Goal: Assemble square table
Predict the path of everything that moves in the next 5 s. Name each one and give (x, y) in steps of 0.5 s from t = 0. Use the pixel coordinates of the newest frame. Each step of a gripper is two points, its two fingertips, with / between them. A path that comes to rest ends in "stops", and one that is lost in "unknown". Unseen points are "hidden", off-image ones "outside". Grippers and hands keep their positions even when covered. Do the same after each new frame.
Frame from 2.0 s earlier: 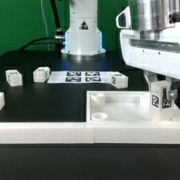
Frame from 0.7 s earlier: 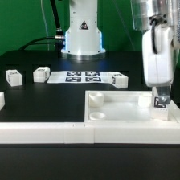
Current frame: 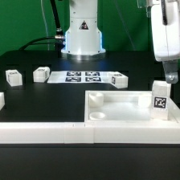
gripper: (172, 71)/(173, 80) (169, 64)/(176, 71) (164, 62)/outside (159, 62)/outside (155, 64)/outside (143, 67)/(174, 65) (139, 71)/(166, 67) (122, 74)/(145, 69) (117, 75)/(139, 70) (117, 75)/(138, 69) (112, 77)/(133, 72)

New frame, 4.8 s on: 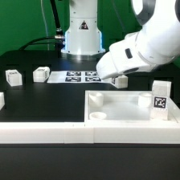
white tagged table leg: (118, 80) (118, 80) (118, 80) (118, 80) (118, 80) (117, 80) (116, 80) (116, 63) (117, 62) (117, 65) (107, 65)
gripper: (115, 76)/(137, 71) (111, 77)/(132, 72) (113, 79)/(134, 77) (109, 83)/(131, 81) (108, 82)/(130, 80) (114, 82)/(124, 81) (114, 81)/(124, 81) (115, 57)/(126, 57) (114, 65)/(126, 65) (111, 57)/(125, 57) (107, 57)/(122, 57)

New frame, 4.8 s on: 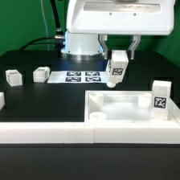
white tagged table leg: (117, 68) (93, 60) (78, 56) (99, 62) (120, 69) (100, 75) (99, 86) (99, 92) (98, 96) stops
gripper: (111, 59)/(125, 59) (77, 37)/(93, 37) (67, 39)/(84, 41) (125, 52)/(141, 51) (103, 54)/(120, 54) (86, 61)/(103, 61) (90, 71)/(106, 71) (89, 76)/(106, 76) (89, 82)/(105, 82) (85, 84)/(108, 84) (78, 84)/(115, 84)

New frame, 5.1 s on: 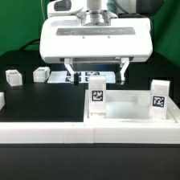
white tagged table leg: (97, 97) (102, 98) (104, 98) (103, 97) (103, 97) (100, 97) (98, 97) (98, 98) (100, 98) (101, 99) (102, 99)
gripper: (78, 84)/(115, 84) (90, 84)/(127, 79) (93, 84)/(130, 78) (85, 87)/(122, 83) (82, 92)/(117, 88) (83, 94)/(113, 91) (89, 93)/(105, 92) (92, 93)/(101, 94) (94, 92)/(97, 95) (88, 91)/(114, 93) (83, 93)/(119, 91)

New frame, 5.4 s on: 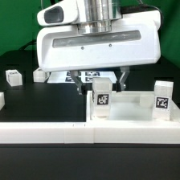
gripper: (87, 94)/(115, 92) (92, 92)/(107, 93) (101, 92)/(105, 96) (94, 92)/(115, 97) (87, 93)/(120, 96) (83, 93)/(119, 93) (92, 93)/(107, 94) (95, 92)/(100, 96) (93, 92)/(96, 96) (82, 91)/(109, 96) (82, 92)/(119, 93)

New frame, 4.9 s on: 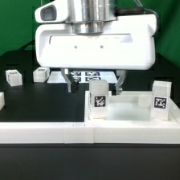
gripper: (78, 92)/(114, 94) (88, 94)/(117, 94) (92, 93)/(108, 95) (87, 92)/(95, 95) (92, 89)/(96, 93) (99, 90)/(95, 95) (103, 89)/(98, 98) (97, 89)/(111, 97) (84, 92)/(116, 95) (90, 92)/(109, 94) (96, 92)/(106, 95)

